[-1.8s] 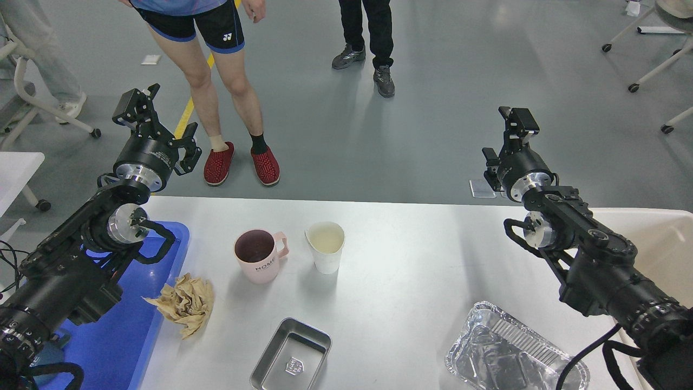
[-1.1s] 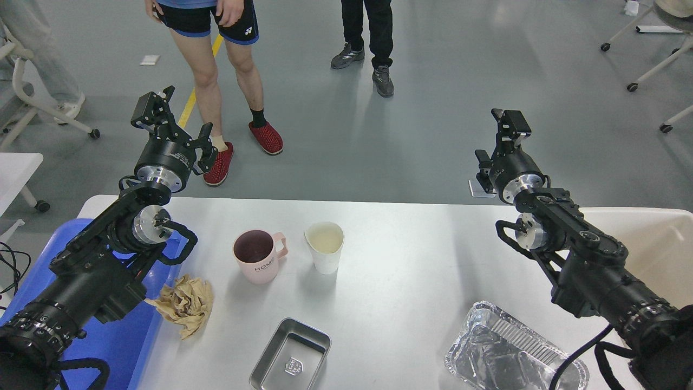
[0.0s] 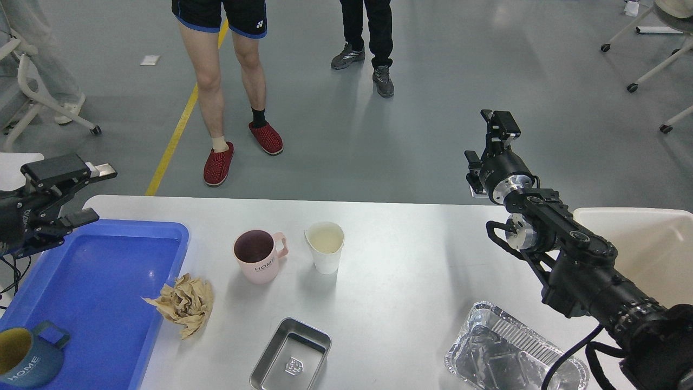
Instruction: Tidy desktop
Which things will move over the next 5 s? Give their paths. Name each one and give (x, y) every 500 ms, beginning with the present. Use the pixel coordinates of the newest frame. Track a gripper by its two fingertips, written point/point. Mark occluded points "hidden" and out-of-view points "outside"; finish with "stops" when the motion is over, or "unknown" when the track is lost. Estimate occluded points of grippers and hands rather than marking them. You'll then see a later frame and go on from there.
pink HOME mug: (259, 257) (259, 257) (259, 257) (259, 257) (259, 257) (259, 257) (259, 257) (259, 257) (256, 257) (252, 234) (223, 209)
robot's left gripper: (113, 179)/(93, 216) (52, 243)/(9, 266) (54, 246)/(10, 268) (144, 227)/(106, 238) (230, 208)/(196, 213) (245, 223)/(210, 226) (251, 232)/(216, 234) (247, 246)/(219, 247) (231, 249)/(228, 249) (239, 241)/(239, 241) (197, 200)/(196, 200)

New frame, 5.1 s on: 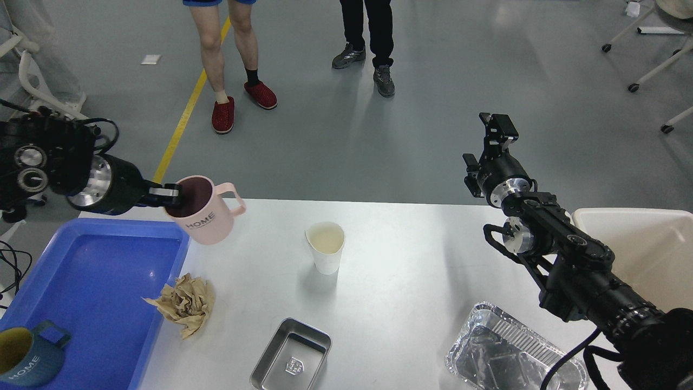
pink HOME mug: (204, 210) (130, 177) (110, 237) (104, 299) (94, 329) (92, 339) stops
robot's left gripper: (171, 199)/(170, 199) (99, 152)/(98, 152) (79, 230)/(78, 230) (77, 301)/(75, 302) (62, 334)/(59, 335) (70, 339)/(49, 349) (80, 317)/(36, 338) (127, 206)/(89, 222) (128, 172)/(90, 186) (154, 178)/(118, 191) (257, 262)/(223, 270)

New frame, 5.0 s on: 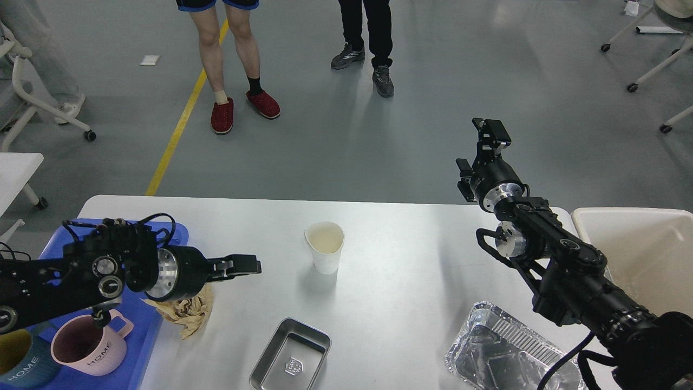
small stainless steel tray: (291, 358) (291, 358) (290, 357) (286, 356) (262, 323) (166, 263) (82, 219) (69, 206) (80, 225) (87, 256) (97, 270)
robot's left gripper: (258, 267)/(224, 275) (286, 322)/(252, 330) (279, 332)/(260, 336) (272, 341)/(264, 342) (248, 327)/(248, 327) (155, 266)/(155, 266) (53, 218)/(53, 218) (44, 204)/(43, 204) (69, 244)/(67, 245) (64, 278)/(62, 280) (66, 283)/(63, 286)
robot's right gripper: (475, 117)/(460, 154) (475, 119)/(460, 156) (475, 121)/(461, 157) (475, 122)/(460, 158) (470, 123)/(455, 159) (469, 123)/(455, 160) (463, 121)/(448, 158) stops

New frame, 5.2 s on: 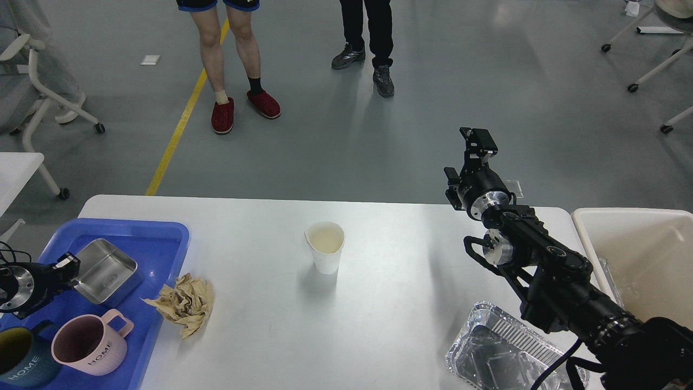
robot's left gripper: (68, 281)/(64, 285) (79, 270)/(59, 291) (97, 208)/(74, 240) (117, 95)/(118, 142) (159, 65)/(179, 115) (178, 116)/(214, 153) (215, 150)/(252, 179) (216, 154)/(252, 183) (219, 174)/(254, 204) (209, 178)/(245, 208) (205, 179)/(240, 209)
robot's right gripper: (462, 126)/(448, 163) (462, 128)/(447, 164) (458, 127)/(444, 163) (457, 126)/(443, 163) (457, 127)/(443, 163) (459, 128)/(445, 165) (459, 128)/(445, 164) (476, 117)/(461, 154) (539, 145)/(545, 182) (645, 220)/(674, 260) outside

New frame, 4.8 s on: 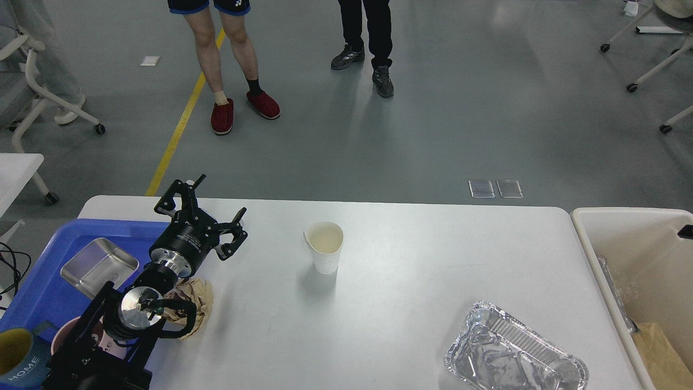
aluminium foil tray: (514, 355) (514, 355) (514, 355) (510, 354) (505, 352) (500, 349) (506, 284) (484, 229) (433, 214) (405, 205) (398, 202)
robot's left gripper: (207, 178)/(242, 208) (208, 180)/(243, 210) (205, 181)/(240, 211) (200, 181)/(235, 212) (201, 181)/(235, 212) (198, 181)/(233, 211) (198, 180)/(233, 211) (198, 184)/(233, 214) (199, 185)/(234, 216) (204, 191)/(235, 224) (208, 188)/(236, 223)
robot's right gripper: outside outside (584, 353)/(623, 388) (538, 372)/outside outside (538, 387)/(538, 387) (542, 317)/(542, 317) (529, 257)/(529, 257) (474, 233)/(474, 233) (443, 217)/(443, 217) (444, 217)/(444, 217)

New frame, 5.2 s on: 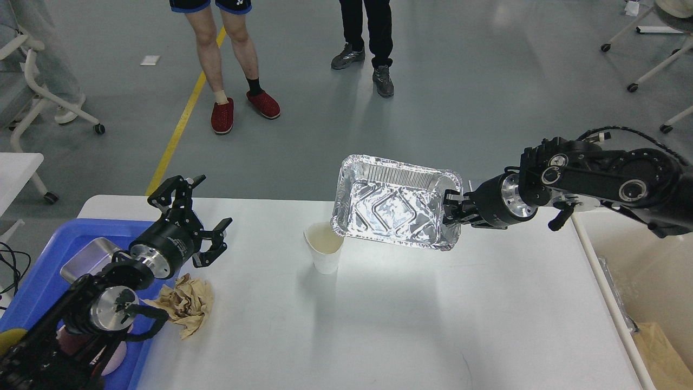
aluminium foil tray: (397, 203) (393, 206) (393, 209) (393, 209) (394, 209) (394, 207) (394, 207) (394, 209) (394, 210) (393, 214) (390, 218)
white paper cup: (325, 247) (325, 247) (325, 247) (325, 247) (325, 247) (325, 247) (325, 247) (325, 248) (326, 248) (329, 250) (287, 208)
robot's left gripper: (203, 178)/(225, 218) (153, 197)/(136, 238) (104, 206)/(74, 244) (94, 188)/(62, 226) (215, 189)/(179, 211) (297, 206)/(260, 219) (322, 223)/(288, 233) (318, 239)/(291, 248) (321, 240)/(301, 247) (320, 247)/(319, 247) (289, 212)/(288, 213)
robot's right gripper: (442, 219)/(442, 219) (438, 222)/(438, 222) (438, 225)/(438, 225) (438, 225)/(438, 225) (439, 225)/(439, 225) (440, 224)/(440, 224) (440, 223)/(440, 223) (440, 226)/(440, 226) (439, 227)/(439, 227) (438, 231)/(438, 231) (439, 233)/(439, 233)

